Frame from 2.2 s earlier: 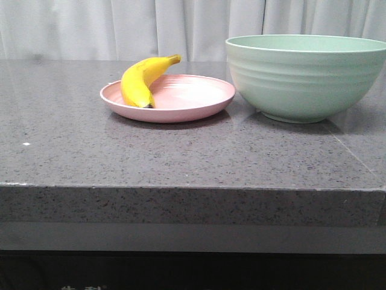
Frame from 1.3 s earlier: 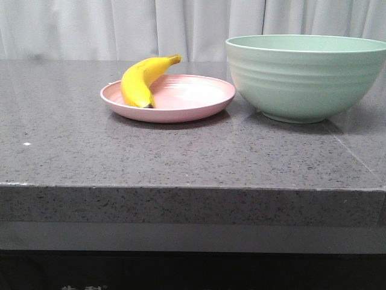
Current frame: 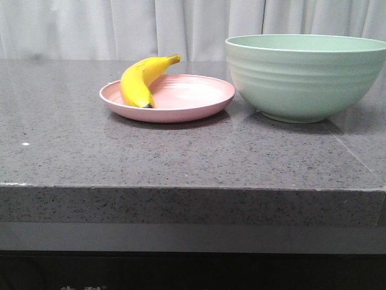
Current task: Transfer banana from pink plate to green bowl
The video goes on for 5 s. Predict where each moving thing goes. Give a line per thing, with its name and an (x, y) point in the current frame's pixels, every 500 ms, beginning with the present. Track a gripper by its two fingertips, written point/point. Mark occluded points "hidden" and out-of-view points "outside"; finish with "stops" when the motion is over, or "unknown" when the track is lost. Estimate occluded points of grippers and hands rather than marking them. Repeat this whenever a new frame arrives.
yellow banana: (144, 79) (144, 79) (144, 79) (151, 80) (158, 82) (164, 84) (158, 53) (148, 5) hidden hidden hidden
robot's left gripper: outside outside outside (106, 67)/(149, 58) (114, 102)/(156, 96) (125, 100)/(145, 97) (125, 67)/(144, 65) outside outside stops

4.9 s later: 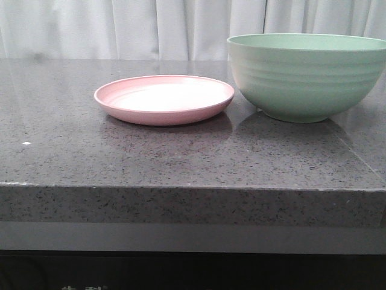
yellow banana: hidden hidden hidden (142, 1) (214, 1) (255, 9) (297, 16) (319, 54) (328, 58) stops

